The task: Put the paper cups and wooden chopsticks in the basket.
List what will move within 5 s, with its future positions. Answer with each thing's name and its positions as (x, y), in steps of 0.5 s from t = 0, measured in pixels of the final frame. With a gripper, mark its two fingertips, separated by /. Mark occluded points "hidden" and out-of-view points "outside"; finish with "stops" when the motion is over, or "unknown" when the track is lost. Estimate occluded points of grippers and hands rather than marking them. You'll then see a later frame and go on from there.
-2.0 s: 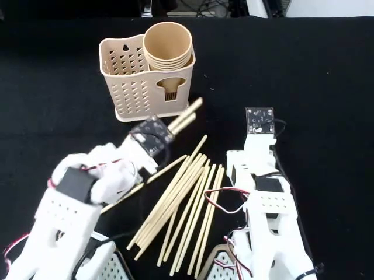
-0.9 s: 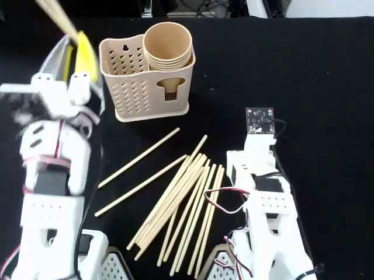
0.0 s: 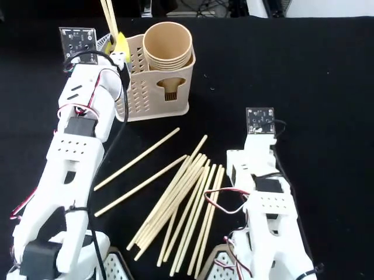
wooden chopstick: (115, 36) (112, 42) (121, 66) stops
wooden chopstick: (118, 38) (131, 55) (146, 78) stops
wooden chopstick: (136, 159) (136, 159) (136, 159) (136, 159) (136, 159) (141, 163) (143, 166) stops
wooden chopstick: (141, 185) (141, 185) (141, 185) (141, 185) (141, 185) (142, 187) (146, 192) stops
left gripper: (112, 33)/(120, 32) (112, 34)/(127, 32) (110, 47)/(125, 45) (123, 134)/(138, 141) (122, 163)/(137, 174) (121, 171)/(134, 184) (125, 178)/(139, 192) (123, 177)/(137, 191) (124, 181)/(138, 196) (124, 185)/(139, 201) (125, 188)/(139, 205)

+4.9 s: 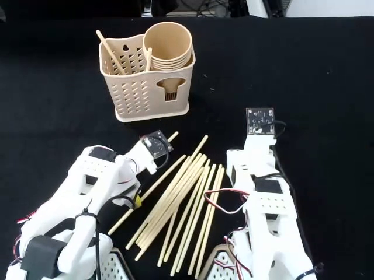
wooden chopstick: (141, 167) (141, 168) (138, 169) (140, 170) (145, 178) (146, 179) (146, 178) (146, 171) (148, 174) (148, 172) (149, 170)
wooden chopstick: (147, 195) (146, 193) (142, 186) (142, 186) (143, 186) (144, 184) (142, 183) (140, 177) (144, 185) (143, 182) (142, 179)
left gripper: (124, 188)/(139, 205) (124, 188)/(139, 205) (121, 183)/(135, 200) (123, 189)/(137, 205) (129, 195)/(138, 205) (131, 192)/(138, 201) (130, 186)/(136, 195) (130, 180)/(136, 191) (129, 190)/(136, 204) (128, 183)/(136, 196) (128, 177)/(136, 190)

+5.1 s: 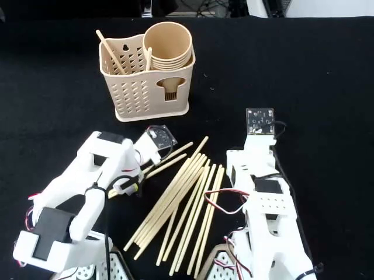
wooden chopstick: (149, 170) (146, 168) (143, 164) (143, 164) (144, 163) (144, 164) (142, 165) (142, 163) (133, 138) (121, 101) (109, 63)
wooden chopstick: (142, 178) (138, 175) (136, 172) (136, 172) (136, 172) (135, 173) (128, 173) (128, 172) (119, 151) (112, 114) (107, 74)
left gripper: (128, 177)/(136, 189) (127, 176)/(134, 186) (125, 171)/(133, 183) (128, 167)/(136, 180) (130, 165)/(139, 177) (133, 168)/(139, 176) (129, 169)/(134, 177) (126, 170)/(131, 178) (119, 145)/(124, 150) (109, 104)/(116, 107) (99, 61)/(107, 61)

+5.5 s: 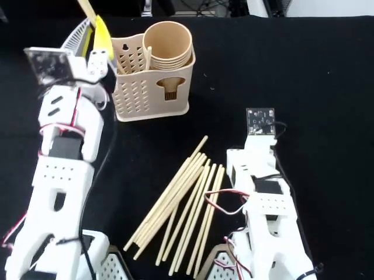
wooden chopstick: (146, 78) (143, 73) (141, 67) (140, 62) stops
wooden chopstick: (96, 24) (112, 41) (127, 57) (139, 63) (143, 62) stops
wooden chopstick: (101, 35) (103, 47) (106, 59) (109, 66) stops
wooden chopstick: (178, 178) (178, 178) (178, 178) (178, 178) (178, 178) (178, 178) (177, 177) (173, 176) (171, 173) (170, 173) (163, 169)
wooden chopstick: (157, 204) (157, 204) (157, 204) (157, 204) (157, 204) (157, 204) (156, 204) (155, 203) (152, 199) (149, 197) (140, 192)
wooden chopstick: (167, 197) (167, 197) (167, 197) (167, 197) (167, 197) (167, 197) (165, 196) (163, 195) (161, 191) (158, 189) (152, 182)
wooden chopstick: (170, 199) (170, 199) (170, 199) (170, 199) (170, 199) (170, 199) (169, 198) (166, 196) (163, 192) (160, 190) (154, 183)
wooden chopstick: (172, 201) (172, 201) (172, 201) (172, 201) (172, 201) (172, 201) (171, 200) (168, 198) (164, 194) (162, 192) (157, 184)
wooden chopstick: (169, 213) (169, 213) (169, 213) (169, 213) (169, 213) (169, 213) (168, 212) (166, 210) (158, 203) (158, 198) (158, 186)
left gripper: (89, 18)/(98, 15) (93, 28)/(107, 25) (97, 37)/(115, 35) (88, 58)/(112, 57) (114, 163)/(134, 170) (152, 190)/(169, 198) (163, 193)/(179, 203) (163, 188)/(176, 198) (162, 186)/(173, 195) (162, 185)/(171, 193) (157, 178)/(165, 187)

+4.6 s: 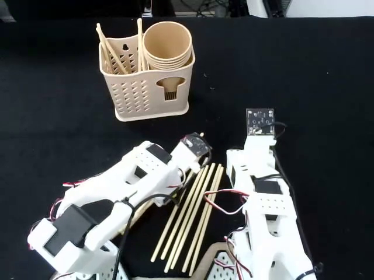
wooden chopstick: (169, 173) (162, 168) (145, 169) (137, 167) (116, 143) (101, 138) (95, 129) (96, 109) (101, 125) (101, 160) (101, 160)
wooden chopstick: (148, 197) (138, 191) (116, 190) (114, 184) (102, 154) (100, 137) (101, 129) (101, 134) (118, 144) (134, 154) (134, 154)
wooden chopstick: (158, 188) (151, 180) (131, 179) (131, 173) (117, 144) (110, 119) (107, 94) (105, 67) (106, 44) (110, 25) (117, 30)
wooden chopstick: (160, 190) (153, 181) (133, 181) (133, 173) (120, 145) (113, 121) (109, 98) (107, 72) (108, 48) (112, 28) (119, 34)
wooden chopstick: (161, 192) (155, 182) (134, 182) (134, 174) (121, 146) (115, 123) (123, 128) (140, 152) (143, 154) stops
wooden chopstick: (158, 197) (158, 183) (136, 184) (134, 176) (121, 147) (115, 126) (126, 130) (148, 151) (151, 152) stops
left gripper: (162, 184)/(171, 193) (155, 176)/(164, 186) (132, 178)/(139, 188) (127, 173)/(134, 183) (116, 141)/(124, 148) (108, 116)/(118, 121) (104, 91)/(116, 93) (100, 60)/(112, 61) (98, 32)/(111, 34) (102, 14)/(114, 14) (111, 21)/(122, 21)

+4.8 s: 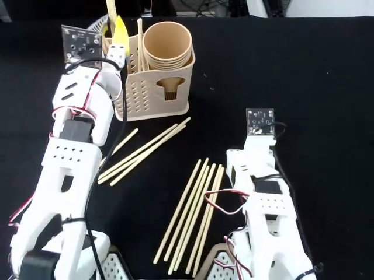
wooden chopstick: (115, 26) (120, 37) (135, 63) stops
wooden chopstick: (117, 29) (123, 41) (138, 63) stops
wooden chopstick: (177, 211) (177, 211) (177, 211) (177, 211) (177, 211) (177, 211) (177, 211) (177, 211) (176, 211) (161, 204) (159, 203)
wooden chopstick: (186, 209) (186, 209) (186, 209) (186, 209) (186, 209) (186, 209) (186, 209) (186, 209) (179, 210) (162, 203) (162, 202)
wooden chopstick: (188, 220) (188, 220) (188, 220) (188, 220) (188, 220) (187, 219) (187, 219) (187, 219) (179, 215) (163, 205) (163, 205)
wooden chopstick: (194, 217) (194, 217) (194, 217) (194, 217) (194, 217) (192, 216) (192, 216) (193, 216) (184, 213) (175, 204) (175, 204)
wooden chopstick: (203, 219) (203, 219) (203, 219) (203, 219) (203, 219) (199, 216) (197, 215) (198, 215) (195, 214) (192, 213) (192, 213)
wooden chopstick: (208, 222) (208, 222) (208, 222) (208, 222) (208, 222) (206, 221) (205, 219) (205, 218) (204, 218) (196, 208) (196, 208)
left gripper: (108, 15)/(119, 15) (116, 31)/(126, 31) (105, 32)/(129, 34) (93, 112)/(115, 114) (94, 165)/(114, 168) (101, 164)/(120, 167) (100, 160)/(119, 163) stops
right gripper: (251, 159)/(258, 159) (251, 159)/(258, 159) (251, 159)/(258, 159) (248, 159)/(255, 159) (238, 167)/(245, 166) (216, 179)/(223, 177) (206, 180)/(212, 178) (209, 185)/(216, 183) (197, 188)/(203, 186) (183, 177)/(189, 175) (189, 182)/(196, 179)

